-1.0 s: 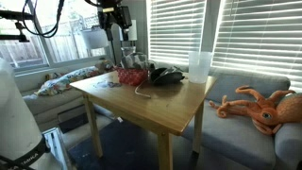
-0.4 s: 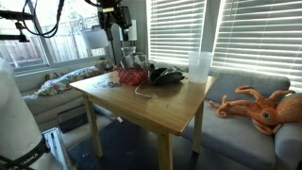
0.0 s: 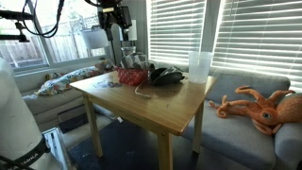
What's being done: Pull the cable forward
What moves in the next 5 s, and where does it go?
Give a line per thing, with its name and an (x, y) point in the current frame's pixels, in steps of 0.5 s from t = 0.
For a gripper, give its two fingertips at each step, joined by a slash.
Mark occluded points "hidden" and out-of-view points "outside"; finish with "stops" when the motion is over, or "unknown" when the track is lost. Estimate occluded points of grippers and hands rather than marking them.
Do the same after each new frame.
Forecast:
white cable: (140, 91) (140, 91) (140, 91) (140, 91) (140, 91) (140, 91) (140, 91) (140, 91) (140, 91) (140, 91) (147, 88)
gripper: (126, 40)/(112, 41) (126, 40)/(112, 41) (126, 40)/(112, 41) (134, 52)/(121, 49) (142, 79)/(135, 71) (143, 82)/(136, 74) (142, 94)/(138, 85) (145, 102)/(143, 92) (148, 100)/(148, 96) (149, 99)/(149, 97) (159, 91)/(159, 90)

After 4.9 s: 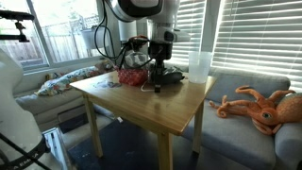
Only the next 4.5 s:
white cable: (146, 88) (153, 86) (159, 84) (153, 101) (143, 118) (145, 115) (152, 118) (150, 128) stops
gripper: (157, 93)/(157, 92) (172, 85)/(172, 83) (175, 88)/(176, 86) (166, 113)/(168, 111) (149, 138)/(152, 136) (143, 160)/(146, 157) (158, 166)/(162, 163) (170, 159)/(183, 146) (167, 101)/(176, 88) (156, 59)/(155, 57)

